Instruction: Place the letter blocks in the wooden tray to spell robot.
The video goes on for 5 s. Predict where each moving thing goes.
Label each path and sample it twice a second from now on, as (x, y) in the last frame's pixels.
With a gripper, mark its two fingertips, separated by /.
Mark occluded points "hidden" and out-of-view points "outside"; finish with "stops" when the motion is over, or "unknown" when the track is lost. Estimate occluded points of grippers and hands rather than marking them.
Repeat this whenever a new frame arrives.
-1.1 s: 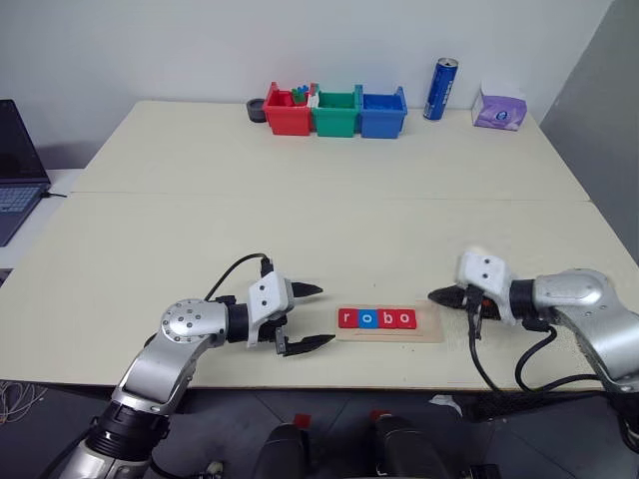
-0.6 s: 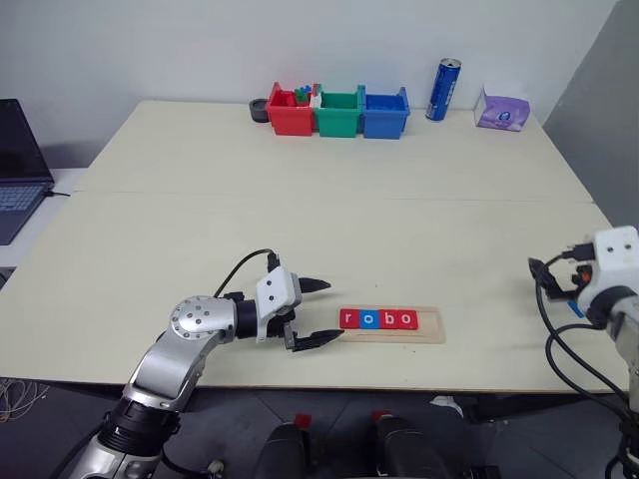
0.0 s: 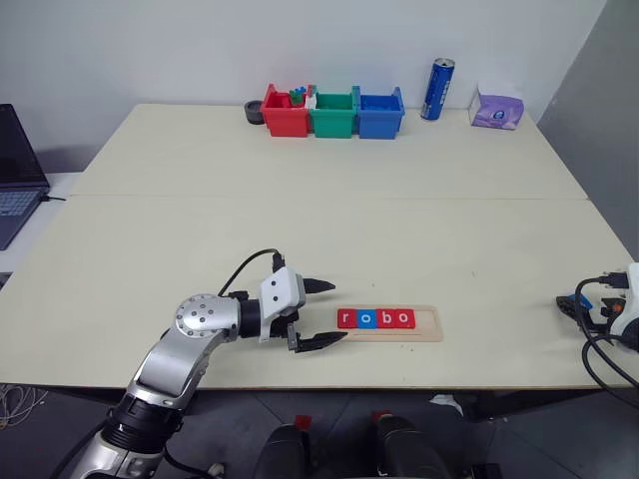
blue letter t block: (579, 303) (560, 298) (517, 303) (477, 315) (478, 315) (478, 315) (462, 316) (436, 317) (429, 317) (425, 319) (423, 319)
left gripper: (335, 286)/(348, 333) (334, 287)/(346, 333) (332, 287)/(344, 334) (331, 288)/(343, 334) (329, 288)/(340, 334) (328, 286)/(340, 332) (324, 286)/(337, 331) (322, 287)/(336, 332) (321, 287)/(335, 332) (322, 288)/(336, 332) (304, 280)/(321, 321)
right gripper: (563, 296)/(556, 298) (553, 296)/(545, 301) (513, 300)/(504, 304) (473, 302)/(460, 309) (487, 283)/(462, 314) (472, 296)/(466, 330) (454, 306)/(453, 326) (427, 307)/(427, 329) (421, 306)/(420, 328) (419, 296)/(419, 328) (438, 284)/(435, 328)

